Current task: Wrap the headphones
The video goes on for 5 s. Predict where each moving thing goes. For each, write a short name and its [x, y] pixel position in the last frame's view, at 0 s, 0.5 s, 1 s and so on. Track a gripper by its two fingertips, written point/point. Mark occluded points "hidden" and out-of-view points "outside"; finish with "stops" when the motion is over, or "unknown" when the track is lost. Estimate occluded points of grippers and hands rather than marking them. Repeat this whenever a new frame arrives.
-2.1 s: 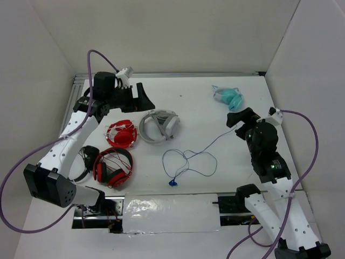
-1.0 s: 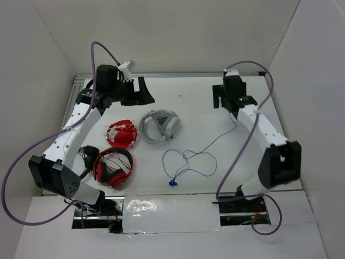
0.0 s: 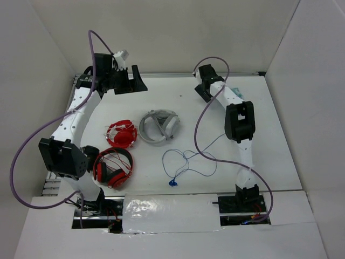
teal cat-ear headphones: [228, 98] [230, 97] [222, 96] [194, 96] [183, 104] [187, 112] [179, 122] [175, 120] [175, 122] [173, 119] [167, 109]
robot's left gripper: [132, 91]/[147, 89] [132, 90]/[146, 88] [132, 91]/[147, 88] [138, 90]/[150, 85] [156, 103]/[167, 101] [156, 104]/[161, 120] [159, 94]/[162, 114] [164, 104]/[162, 125] [167, 111]/[165, 120] [167, 110]/[166, 117] [164, 98]/[166, 103]
robot's right gripper: [211, 99]/[222, 89] [219, 97]/[222, 93] [218, 100]/[221, 95] [186, 103]/[190, 97] [187, 111]/[191, 104] [195, 111]/[197, 104] [190, 120]/[191, 114] [187, 117]/[187, 110] [183, 120]/[183, 113] [183, 118]/[184, 110] [187, 106]/[200, 91]

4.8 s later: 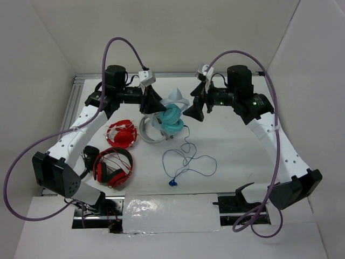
teal cat-ear headphones: [169, 114] [165, 102] [158, 87] [152, 72] [144, 64] [141, 65] [154, 93] [161, 111] [170, 129] [174, 141] [177, 144]
thin blue headphone cable: [186, 160] [186, 157] [186, 153] [185, 148] [183, 145] [177, 145] [180, 158] [194, 162] [197, 161] [199, 155] [202, 151]
robot's left gripper: [165, 103]/[167, 109] [160, 92]/[164, 95] [146, 81]/[150, 81] [139, 65]/[142, 64] [130, 57]/[134, 57] [122, 52]/[127, 50] [147, 86]/[152, 86] [158, 98]/[163, 101] [173, 116]/[175, 122] [178, 129]/[177, 136] [181, 134]/[179, 141]
robot's right gripper: [183, 113]/[190, 95] [199, 106]/[217, 98] [190, 133]/[207, 128] [179, 130]/[195, 125] [172, 137]/[179, 134] [170, 149]/[170, 149] [171, 149]/[171, 149] [187, 136]/[187, 136] [198, 114]/[198, 114] [213, 94]/[213, 94] [213, 99]/[213, 99]

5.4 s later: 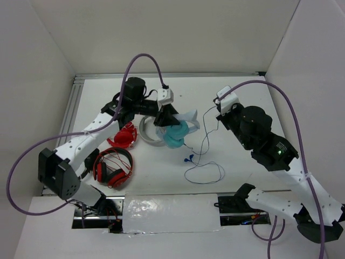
teal cat-ear headphones: [177, 129] [182, 137] [183, 137] [183, 132] [182, 122] [177, 97] [170, 74] [165, 87] [171, 104] [185, 123] [187, 133]
thin blue headphone cable: [204, 153] [202, 150] [202, 150] [202, 154] [201, 154] [199, 148] [197, 142] [200, 141] [203, 141] [205, 142] [202, 138]
robot's left gripper: [180, 117]/[180, 123] [187, 125]/[187, 131] [186, 139]/[184, 147] [183, 136]/[180, 145] [186, 110]/[185, 119] [181, 85]/[183, 95] [162, 59]/[169, 65] [158, 69]/[164, 73] [176, 94]/[179, 99] [189, 109]/[191, 115] [193, 122]/[193, 129]
robot's right gripper: [221, 105]/[221, 105] [207, 91]/[207, 91] [205, 89]/[205, 89] [188, 109]/[188, 109] [170, 107]/[170, 107] [171, 115]/[171, 115] [192, 132]/[192, 132] [206, 122]/[206, 122] [211, 99]/[211, 99] [207, 82]/[208, 82] [206, 77]/[208, 76]

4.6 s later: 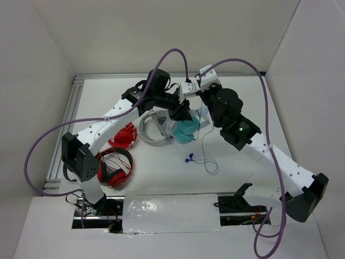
teal cat-ear headphones: [187, 126] [186, 136] [187, 131] [190, 110] [189, 91] [179, 71] [165, 82] [177, 101] [184, 121] [187, 138] [187, 142]
thin blue headphone cable: [203, 140] [201, 137] [199, 133] [199, 128] [198, 122] [194, 111] [192, 115] [196, 121] [201, 125] [205, 126] [199, 126]
robot's left gripper: [191, 113]/[192, 119] [192, 126]/[191, 133] [192, 118]/[191, 126] [192, 94]/[194, 102] [185, 75]/[188, 84] [173, 53]/[179, 60] [164, 67]/[169, 72] [175, 84]/[179, 89] [193, 112]/[194, 118] [193, 128]/[193, 134] [192, 132]/[190, 140]
robot's right gripper: [208, 80]/[208, 80] [204, 79]/[205, 78] [190, 104]/[190, 104] [181, 111]/[182, 111] [181, 120]/[181, 120] [191, 133]/[191, 133] [206, 125]/[206, 125] [212, 110]/[212, 110] [209, 96]/[209, 95] [222, 84]/[223, 83] [205, 88]/[205, 88]

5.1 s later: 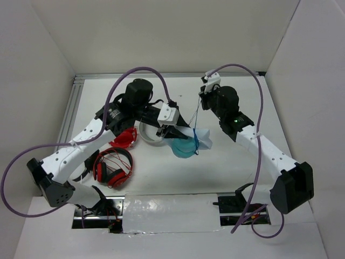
teal cat-ear headphones: [187, 141] [187, 128] [184, 114] [185, 97] [184, 78] [162, 69] [136, 70] [130, 68] [134, 70] [150, 86] [167, 102]
thin blue headphone cable: [197, 126] [197, 121] [195, 111] [192, 99] [189, 90] [175, 85] [159, 84] [151, 82] [154, 83] [169, 97] [180, 103]
robot's left gripper: [191, 131]/[188, 139] [189, 114]/[189, 122] [184, 98]/[187, 107] [179, 79]/[182, 90] [178, 72]/[182, 83] [148, 52]/[154, 56] [124, 57]/[129, 60] [116, 57]/[120, 57] [122, 58]/[128, 58] [141, 70]/[147, 73] [152, 75]/[157, 78]
robot's right gripper: [201, 93]/[201, 93] [185, 112]/[185, 111] [177, 110]/[177, 110] [176, 119]/[177, 119] [181, 127]/[181, 127] [197, 138]/[197, 138] [208, 136]/[208, 136] [196, 139]/[196, 139] [192, 136]/[192, 136] [205, 119]/[205, 119] [212, 113]/[212, 113]

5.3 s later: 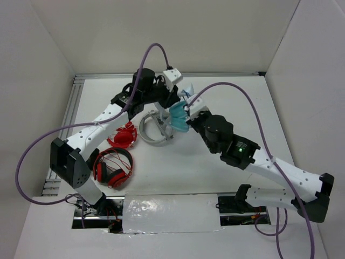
teal cat-ear headphones: [177, 111] [184, 132] [189, 139] [191, 146] [192, 146] [189, 142] [185, 138] [179, 143] [172, 151] [166, 157] [159, 163]
thin blue headphone cable: [187, 107] [197, 130] [199, 136] [201, 142] [201, 144] [199, 140] [196, 135] [190, 139] [183, 145] [174, 152] [165, 161]
robot's left gripper: [176, 94]/[180, 99] [189, 114]/[191, 119] [197, 128]/[198, 133] [198, 132]/[197, 137] [197, 126]/[197, 131] [193, 129]/[194, 133] [179, 124]/[182, 126] [172, 126]/[175, 128] [162, 144]/[165, 144] [150, 159]/[152, 158] [129, 167]/[131, 166]
robot's right gripper: [195, 107]/[195, 107] [203, 95]/[203, 95] [214, 94]/[214, 94] [211, 99]/[211, 99] [197, 119]/[197, 119] [196, 133]/[197, 132] [196, 133]/[196, 133] [195, 138]/[195, 138] [187, 149]/[187, 149] [184, 154]/[185, 154] [188, 155]/[190, 155]

